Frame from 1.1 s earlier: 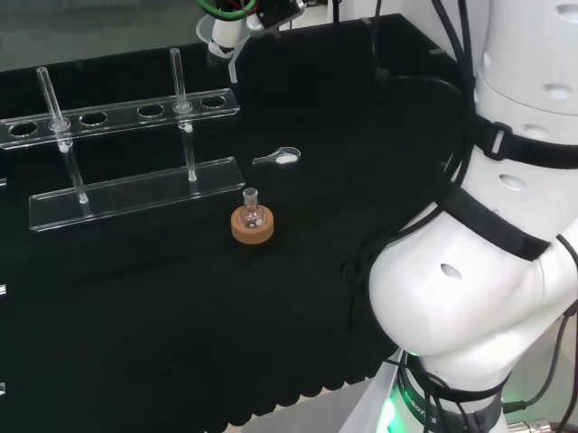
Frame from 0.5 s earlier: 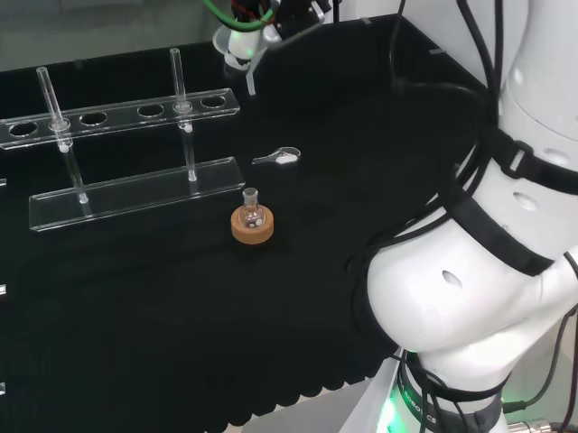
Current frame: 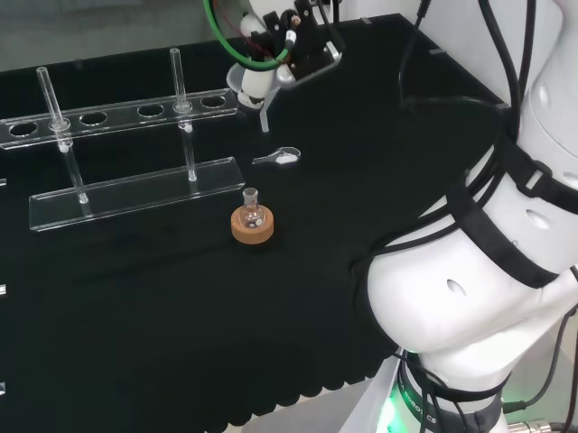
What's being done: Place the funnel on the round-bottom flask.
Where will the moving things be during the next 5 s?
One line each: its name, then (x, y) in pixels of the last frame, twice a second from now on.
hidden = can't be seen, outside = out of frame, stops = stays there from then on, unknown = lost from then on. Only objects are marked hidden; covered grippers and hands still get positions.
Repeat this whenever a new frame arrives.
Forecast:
translucent plastic funnel: (252, 88) (248, 113) (244, 131) (241, 146) (238, 152) (238, 151) (238, 154) (240, 156) (242, 161) (244, 165) (243, 167)
robot's hand: (265, 90) (258, 115) (247, 132) (248, 149) (247, 154) (246, 152) (241, 154) (249, 157) (252, 163) (253, 167) (252, 170)

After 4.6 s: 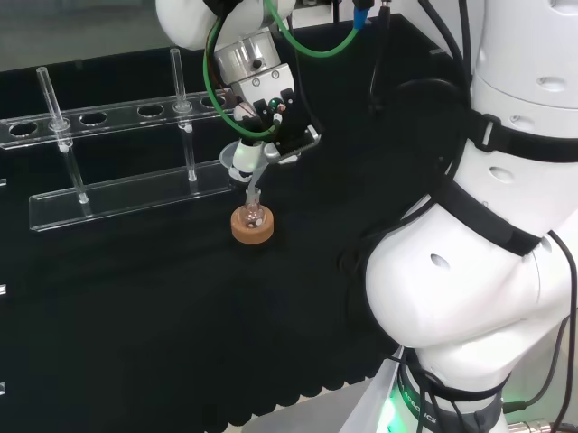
translucent plastic funnel: (244, 165) (243, 168) (242, 170) (241, 172) (241, 173) (242, 174) stops
robot's hand: (253, 168) (252, 171) (251, 173) (241, 174) (241, 175) (241, 175) (252, 176) (253, 176) (250, 174) (248, 175) (244, 171)

